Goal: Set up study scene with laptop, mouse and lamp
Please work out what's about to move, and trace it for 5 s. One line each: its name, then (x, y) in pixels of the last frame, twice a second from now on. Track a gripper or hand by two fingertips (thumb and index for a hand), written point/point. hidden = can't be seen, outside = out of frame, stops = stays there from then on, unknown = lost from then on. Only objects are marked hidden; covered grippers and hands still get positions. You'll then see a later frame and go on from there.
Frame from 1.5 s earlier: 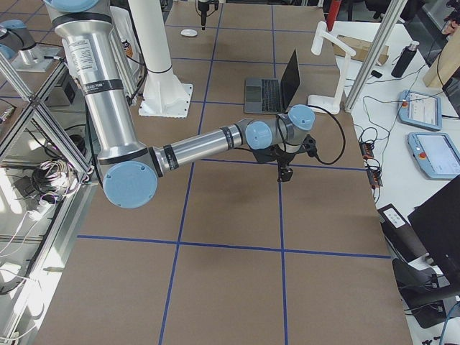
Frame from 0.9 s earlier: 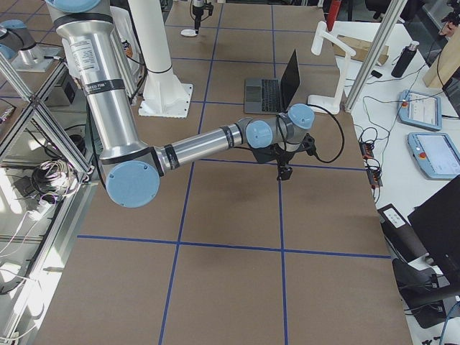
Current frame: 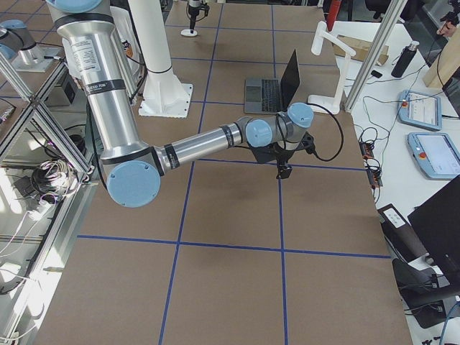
white computer mouse: (189, 32) (189, 32) (189, 32) (189, 32) (189, 32) (189, 32) (188, 32) (187, 31) (186, 31) (187, 35) (193, 46)
human hand on the right: (440, 30)/(438, 34) (440, 30)/(437, 35) (439, 31)/(437, 35) (439, 31)/(437, 35) (439, 31)/(437, 35) (439, 30)/(437, 35) (444, 27)/(442, 31) (449, 24)/(447, 28) (453, 22)/(451, 25) outside outside
robot's left gripper: (189, 26)/(188, 33) (187, 26)/(186, 34) (187, 27)/(186, 34) (186, 29)/(185, 36) (185, 30)/(184, 36) (184, 30)/(183, 36) (184, 31)/(183, 36) (183, 30)/(182, 34) (181, 29)/(180, 33) (183, 33)/(181, 36) (186, 44)/(185, 46)

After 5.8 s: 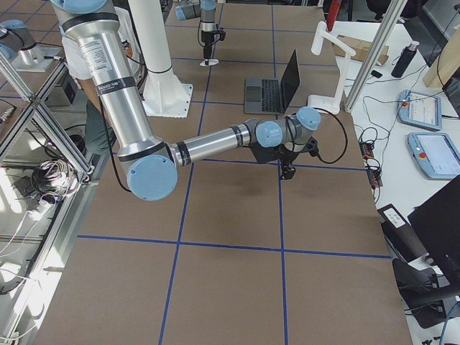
white computer mouse: (209, 63) (224, 81) (237, 98) hidden hidden hidden hidden hidden hidden hidden hidden
robot's left gripper: (205, 62)/(203, 65) (217, 75)/(216, 80) (234, 97)/(234, 103) (252, 116)/(253, 123) (256, 124)/(258, 131) (258, 126)/(260, 133) (257, 127)/(259, 135) (253, 130)/(254, 137) (251, 130)/(253, 138) (252, 128)/(253, 138) (256, 116)/(257, 126)

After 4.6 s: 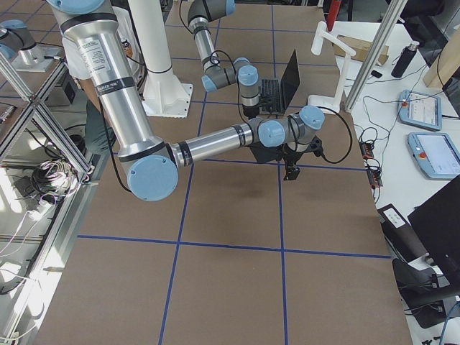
robot's left gripper: (252, 128)/(253, 138) (257, 110)/(258, 120) (262, 70)/(260, 78) (273, 34)/(268, 41) (276, 7)/(271, 12) (273, 1)/(270, 7) outside/(270, 4) outside/(271, 0) outside outside outside
robot's right gripper: (278, 161)/(286, 179) (281, 161)/(289, 179) (284, 162)/(290, 180) (285, 164)/(290, 184) (277, 181)/(280, 202) (268, 185)/(269, 207) (268, 188)/(269, 210) (269, 185)/(270, 206) (264, 176)/(266, 198) (256, 187)/(258, 209) (251, 196)/(252, 219)

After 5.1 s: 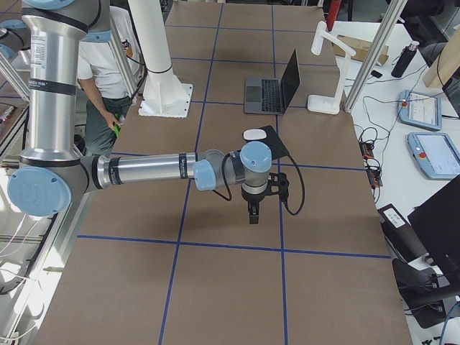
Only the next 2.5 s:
robot's right gripper: (252, 197)/(253, 220) (252, 196)/(254, 218) (252, 191)/(253, 213) (251, 188)/(253, 210) stops

